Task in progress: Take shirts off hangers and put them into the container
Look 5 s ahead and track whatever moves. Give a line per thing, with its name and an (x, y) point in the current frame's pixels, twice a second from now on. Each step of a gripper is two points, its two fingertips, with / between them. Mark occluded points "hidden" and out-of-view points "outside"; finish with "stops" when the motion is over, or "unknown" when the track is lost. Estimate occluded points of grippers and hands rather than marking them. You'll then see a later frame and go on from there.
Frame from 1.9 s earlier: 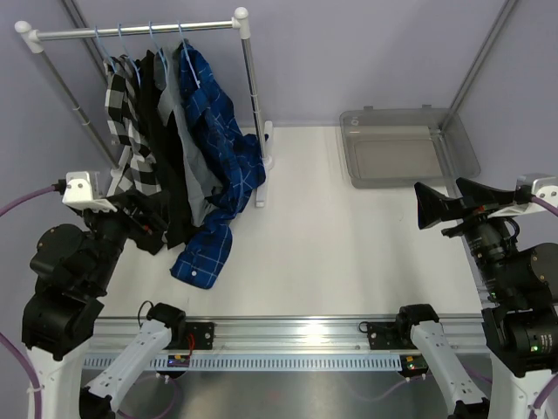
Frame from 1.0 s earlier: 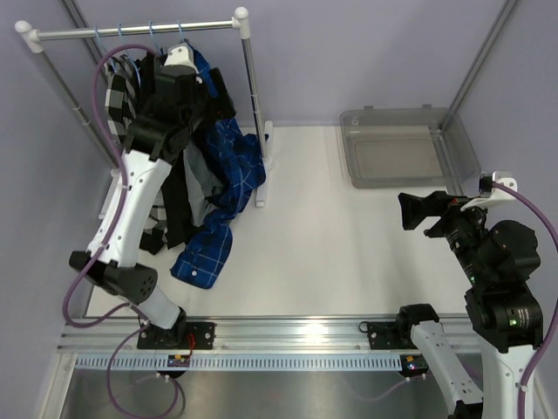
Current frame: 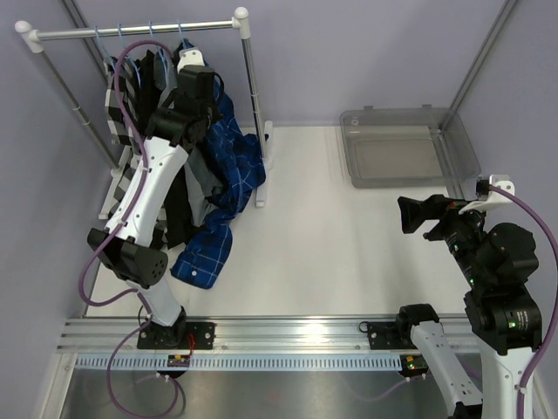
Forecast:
blue plaid shirt: (219, 170) (214, 170) (215, 187) (206, 185) (242, 199) (267, 227) (277, 245) (279, 245) (280, 244) stops
light blue wire hanger: (191, 77) (175, 66) (190, 113) (194, 108) (246, 129) (290, 167) (315, 189) (322, 188) (325, 184) (331, 184) (334, 186)
grey shirt: (189, 147) (187, 147) (191, 147) (193, 148) (195, 151) stops
robot's left gripper: (204, 111)/(205, 110) (182, 95)/(183, 95) (190, 151)/(190, 151) (183, 154)/(184, 155) (191, 154)/(191, 155) (245, 203)/(245, 204) (276, 207)/(277, 208) (289, 207)/(289, 208) (290, 203)/(291, 204) (287, 194)/(296, 205) (297, 175)/(307, 185)
robot's right gripper: (401, 196)/(436, 196) (400, 198)/(434, 196) (398, 196)/(433, 194) (390, 182)/(424, 179) (392, 181)/(426, 177) (383, 178)/(415, 175) (332, 179)/(358, 170) (309, 163)/(333, 154) (314, 159)/(327, 155) (330, 156)/(330, 156) (338, 155)/(338, 155)

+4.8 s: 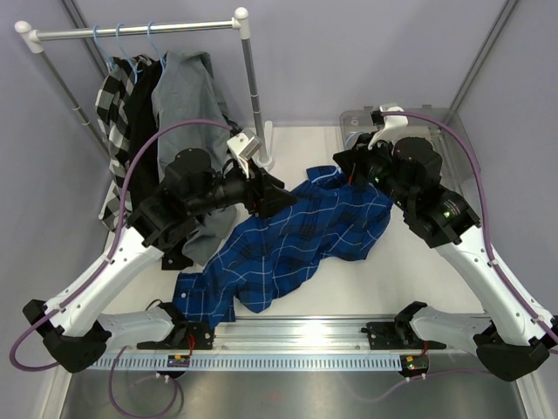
blue plaid shirt: (283, 243) (284, 243) (284, 243) (285, 243) (286, 243) (293, 242) (305, 243) (309, 247) (310, 251) stops
light blue wire hanger: (334, 186) (335, 187) (336, 187) (337, 187) (338, 187) (340, 186) (340, 185) (335, 195) (330, 213) (321, 211) (319, 209)
robot's left gripper: (285, 185)/(297, 198) (304, 173)/(312, 182) (309, 181)/(316, 189) (310, 186)/(317, 194) (314, 191)/(314, 191) (282, 196)/(282, 196) (260, 214)/(260, 214) (250, 215)/(272, 234) (240, 199)/(262, 224) (292, 208)/(307, 224) (294, 225)/(299, 230)
robot's right gripper: (338, 155)/(338, 155) (338, 156)/(338, 156) (339, 160)/(339, 160) (338, 160)/(338, 160) (340, 162)/(340, 162) (358, 160)/(358, 160) (371, 156)/(371, 156) (369, 154)/(369, 154) (352, 178)/(352, 178) (333, 177)/(333, 177) (333, 172)/(333, 172)

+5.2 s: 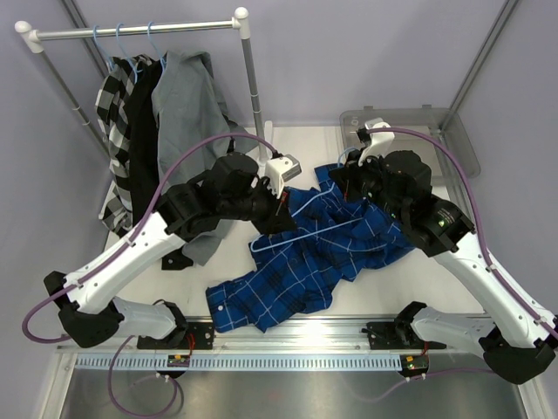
blue plaid shirt: (310, 251) (310, 251) (310, 251) (310, 251) (310, 251) (310, 251) (310, 251) (309, 251) (304, 250) (304, 228) (356, 148)
light blue wire hanger: (318, 209) (299, 214) (229, 177) (200, 113) (207, 74) (223, 80) stops
robot's left gripper: (295, 227)/(295, 227) (270, 234)/(270, 234) (220, 225)/(220, 225) (180, 141)/(180, 141) (205, 96)/(205, 96) (218, 109)/(218, 109) (192, 118)/(227, 117) (159, 149)/(197, 148) (169, 159)/(205, 159) stops
robot's right gripper: (332, 171)/(332, 171) (331, 191)/(361, 181) (346, 198)/(378, 189) (344, 201)/(376, 192) (349, 208)/(380, 199) (347, 214)/(377, 206) (339, 220)/(371, 217) (318, 243)/(347, 244) (316, 251)/(327, 253) (321, 230)/(321, 230) (409, 63)/(409, 63)

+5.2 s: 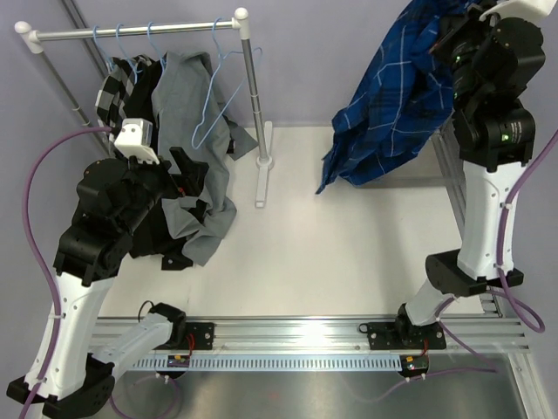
blue plaid shirt: (401, 94) (405, 140) (395, 160) (392, 163) (392, 163) (393, 163) (395, 163) (395, 161) (394, 155) (397, 152) (402, 153)
robot's left gripper: (172, 162)/(207, 163) (179, 168)/(212, 169) (181, 174)/(214, 175) (180, 175)/(213, 176) (180, 176)/(213, 177) (179, 180)/(211, 181) (176, 184)/(209, 186) (175, 186)/(208, 188) stops
robot's right gripper: (448, 18)/(448, 18) (464, 66)/(464, 66) (414, 147)/(415, 148) (411, 108)/(436, 117) (329, 162)/(354, 155) (332, 171)/(353, 162) (335, 169)/(352, 160) (348, 162)/(348, 162) (347, 159)/(347, 159) (369, 132)/(369, 132) (402, 144)/(402, 144)

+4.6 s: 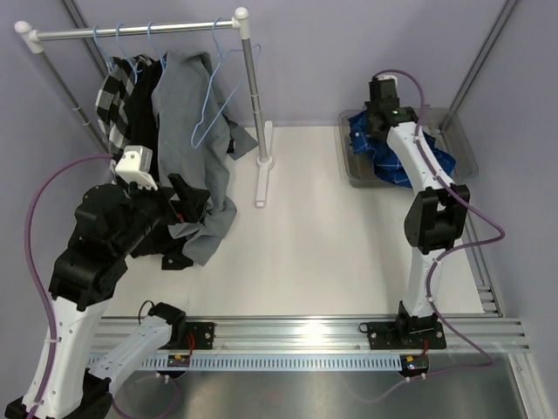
robot's left gripper: (176, 189)/(209, 191) (179, 189)/(211, 190) (180, 188)/(213, 189) (178, 188)/(211, 189) (175, 189)/(208, 190) (172, 190)/(204, 191) (169, 191)/(202, 191) (166, 189)/(200, 187) (155, 142)/(194, 138) (142, 115)/(176, 108) (157, 119)/(178, 115)
robot's right gripper: (378, 132)/(378, 132) (396, 152)/(396, 152) (385, 143)/(399, 147) (411, 136)/(432, 144) (408, 167)/(425, 177) (401, 159)/(416, 169) (393, 158)/(408, 167) (395, 142)/(415, 153) (432, 107)/(466, 119) (403, 152)/(433, 161) (400, 160)/(431, 167)

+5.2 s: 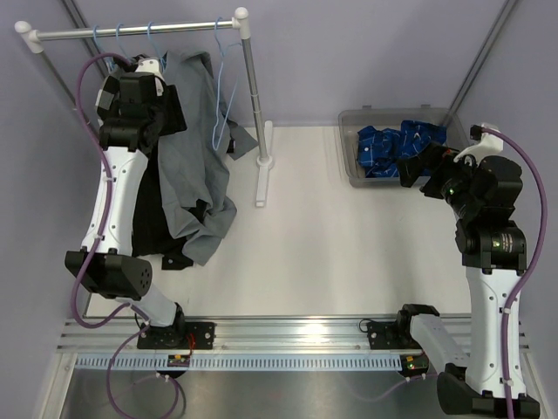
grey shirt: (197, 155) (199, 155) (194, 151) (199, 180) (214, 199) (229, 201) (249, 201) (277, 216) (305, 231) (318, 237) (318, 235)
light blue wire hanger: (170, 81) (173, 81) (163, 71) (174, 132) (210, 176) (246, 170) (272, 147) (296, 163) (320, 179) (334, 186) (338, 183)
robot's left gripper: (163, 124)/(180, 120) (175, 122)/(175, 122) (161, 108)/(161, 108) (172, 176)/(172, 176) (197, 226)/(197, 226) (216, 230)/(216, 230) (226, 179)/(226, 179) (266, 215)/(266, 215) (289, 211)/(289, 211) (297, 212)/(297, 212) (300, 211)/(300, 211)
robot's right gripper: (399, 162)/(430, 169) (397, 163)/(427, 169) (393, 165)/(423, 170) (385, 168)/(415, 172) (379, 166)/(409, 171) (373, 166)/(402, 168) (376, 167)/(406, 167) (366, 174)/(395, 168) (339, 180)/(364, 168) (323, 158)/(346, 150) (329, 150)/(329, 150)

